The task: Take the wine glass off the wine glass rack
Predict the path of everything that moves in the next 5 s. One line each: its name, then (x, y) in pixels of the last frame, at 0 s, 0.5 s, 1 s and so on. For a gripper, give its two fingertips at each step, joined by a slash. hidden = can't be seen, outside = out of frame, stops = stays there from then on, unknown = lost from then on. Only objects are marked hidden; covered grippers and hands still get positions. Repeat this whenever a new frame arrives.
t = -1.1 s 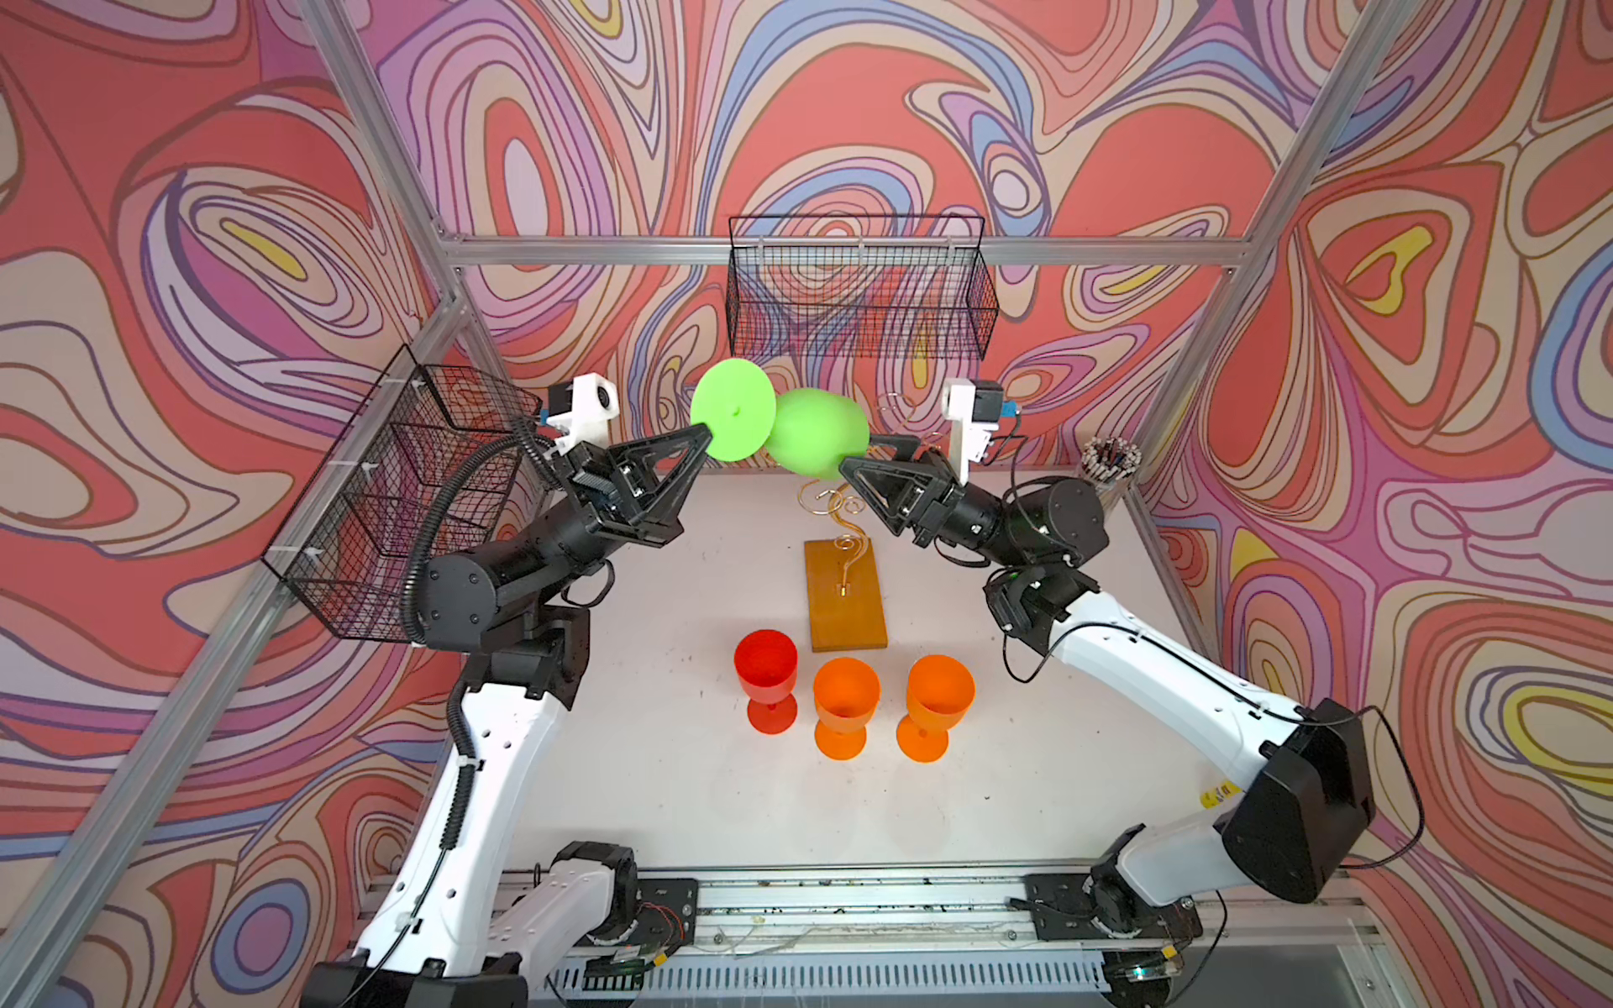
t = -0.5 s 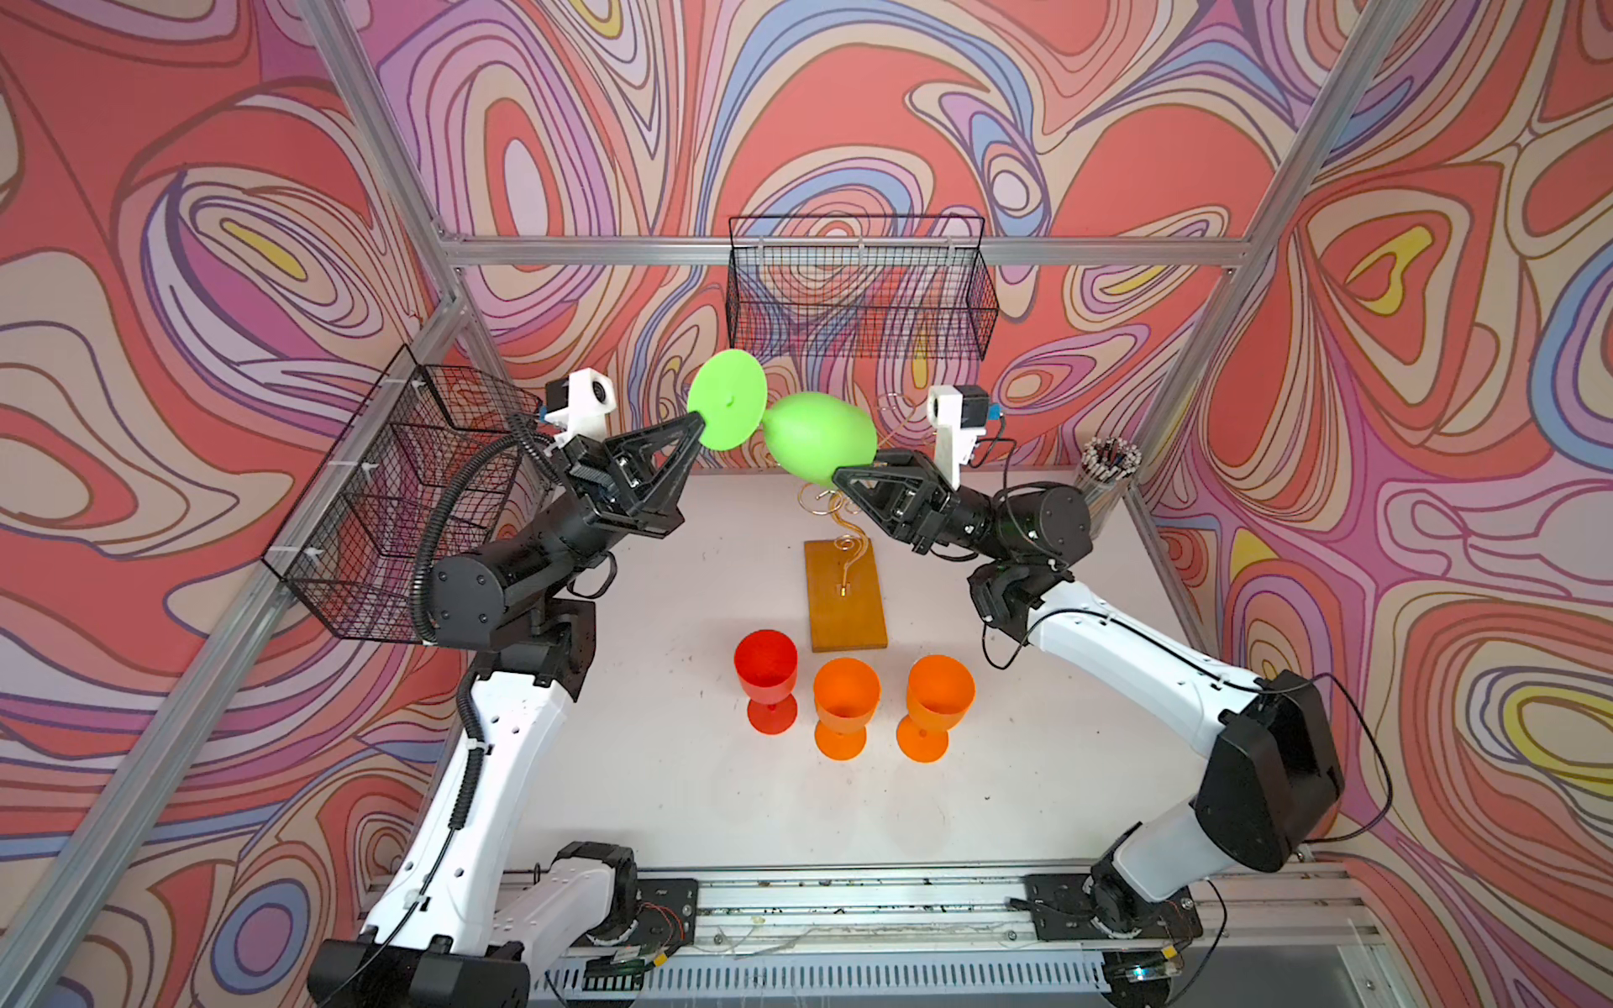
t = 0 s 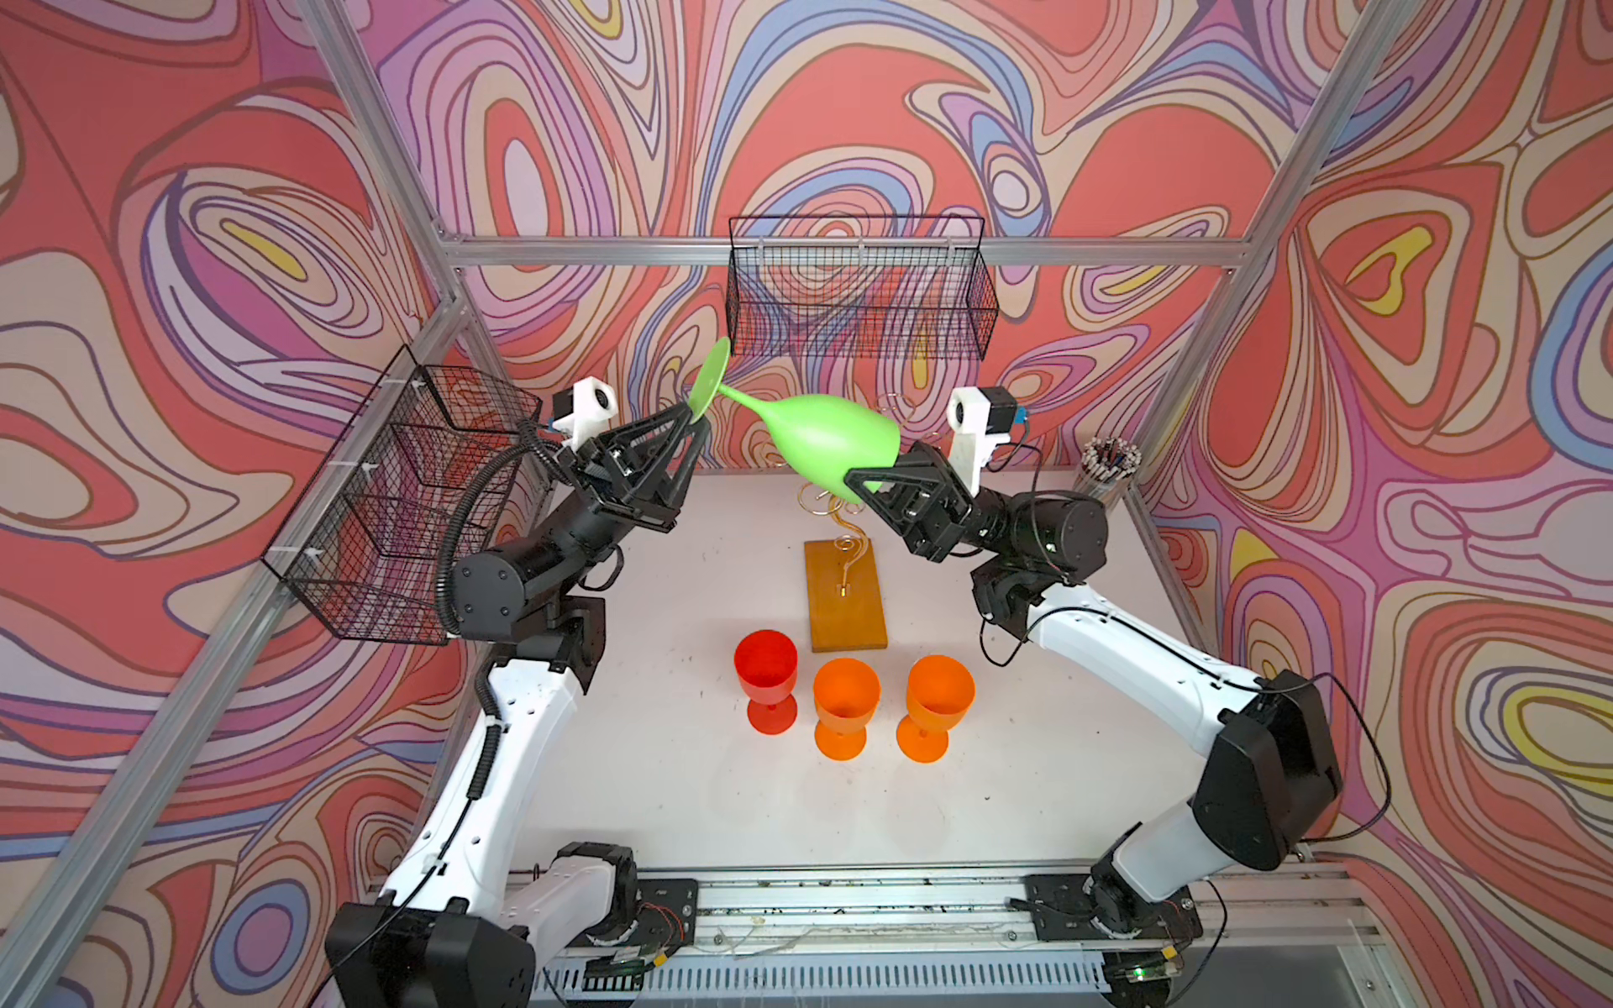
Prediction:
green wine glass: (812, 433) (892, 390) (1025, 383) (1112, 447) (1038, 539) (991, 583) (976, 593) (974, 592) (971, 581) stops
robot's left gripper: (707, 422)/(692, 413) (740, 473)/(711, 449) (738, 481)/(723, 473) (743, 482)/(729, 471) (743, 494)/(729, 485) (742, 501)/(728, 493) stops
robot's right gripper: (850, 473)/(850, 473) (897, 436)/(897, 436) (1062, 414)/(1062, 414) (1095, 469)/(1095, 469) (1005, 564)/(1005, 564) (980, 578)/(980, 578) (955, 593)/(955, 593) (945, 591)/(958, 593) (939, 585)/(956, 587) (936, 575)/(955, 577) (948, 554)/(970, 556)

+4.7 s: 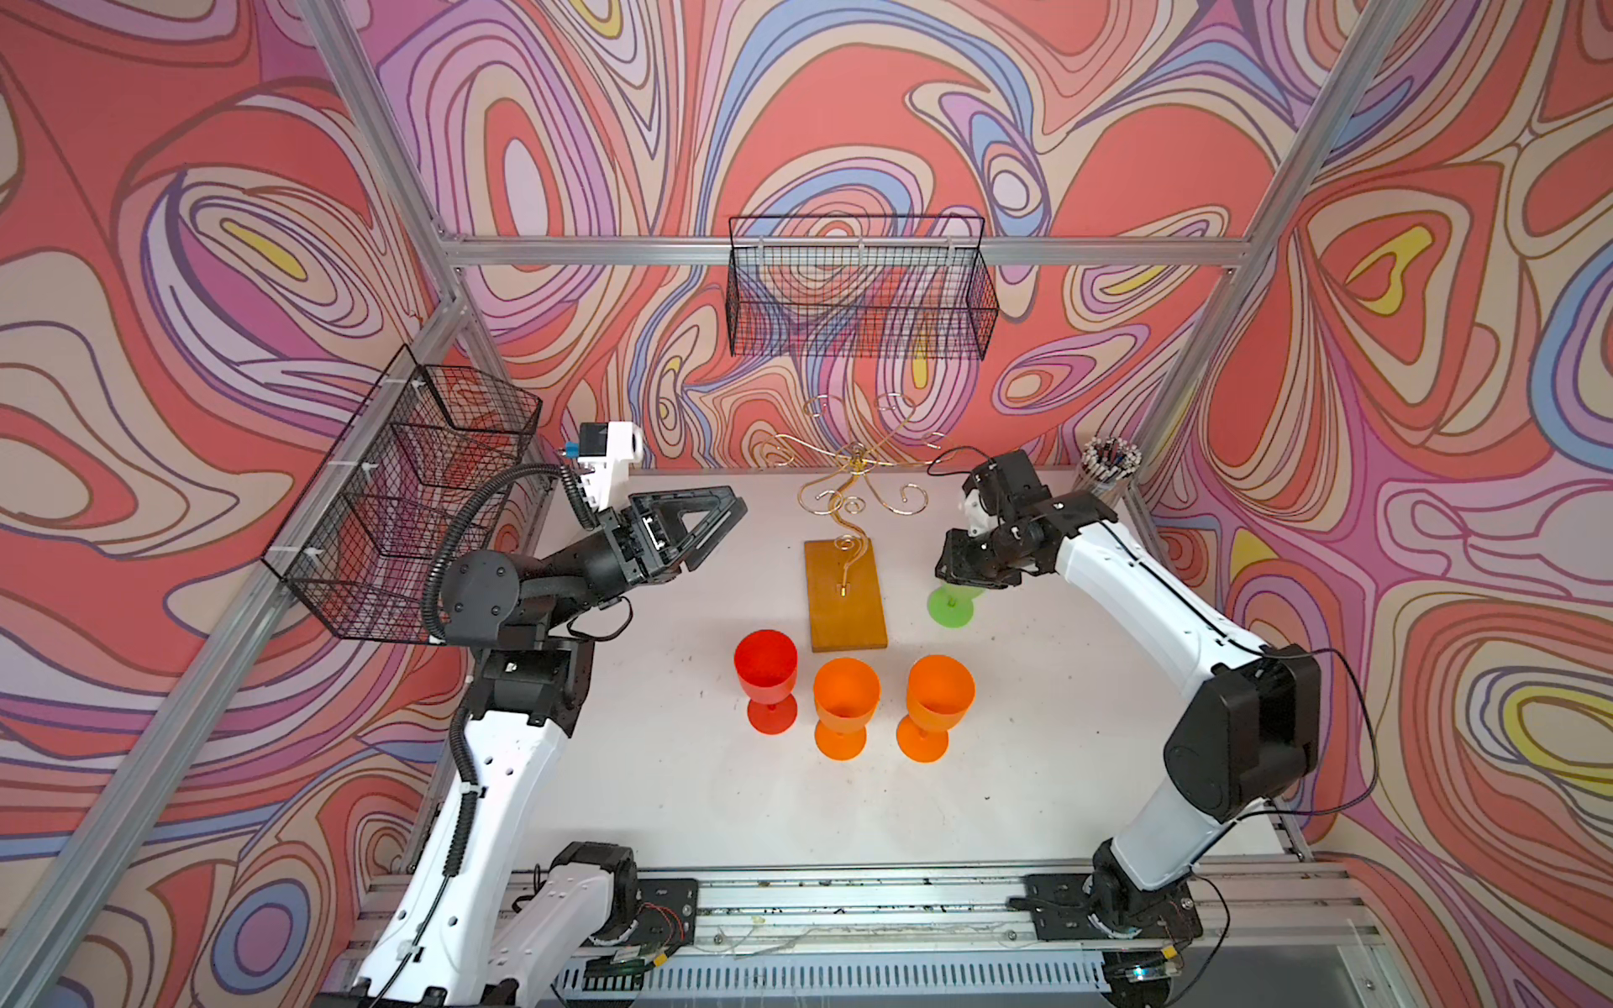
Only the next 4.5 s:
robot's left gripper: (743, 505)/(733, 497) (743, 505)/(733, 497) (741, 511)/(740, 503) (618, 539)/(676, 529) (577, 594)/(642, 572) (602, 618)/(663, 607) stops
robot's right gripper: (938, 572)/(959, 575) (949, 546)/(971, 549) (1017, 519)/(1043, 521) (1051, 542)/(1105, 549) (1065, 553)/(1120, 566) (1045, 573)/(1094, 584) (1035, 571)/(1083, 579) (1035, 582)/(1085, 590) (1029, 579)/(1088, 589) (1019, 589)/(1078, 595)

